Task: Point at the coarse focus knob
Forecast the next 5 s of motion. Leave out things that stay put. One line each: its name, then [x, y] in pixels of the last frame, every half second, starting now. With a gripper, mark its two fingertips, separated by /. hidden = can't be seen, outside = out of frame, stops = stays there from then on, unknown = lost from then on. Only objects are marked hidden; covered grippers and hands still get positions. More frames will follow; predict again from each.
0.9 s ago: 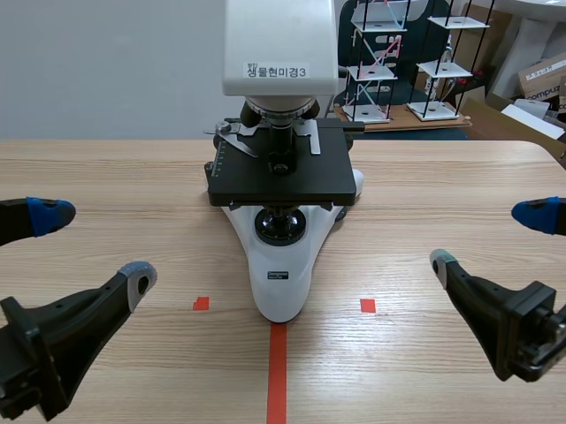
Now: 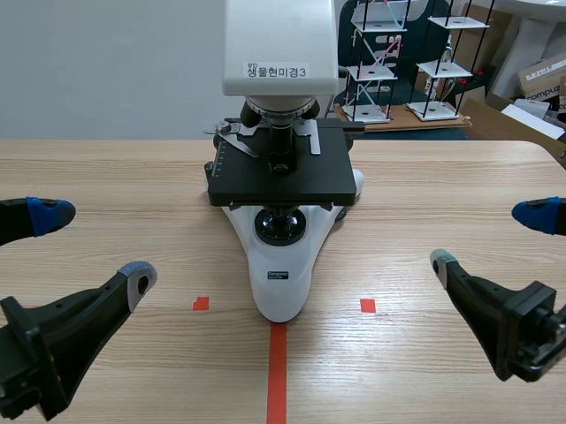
right gripper: [514, 212]/[435, 255] [492, 226]/[460, 238] [481, 206]/[475, 204] [495, 72]/[488, 70] [455, 11]/[450, 9] [420, 22]/[414, 20] [402, 39]/[396, 37] [388, 55]/[382, 53] [382, 61]/[375, 60] stops

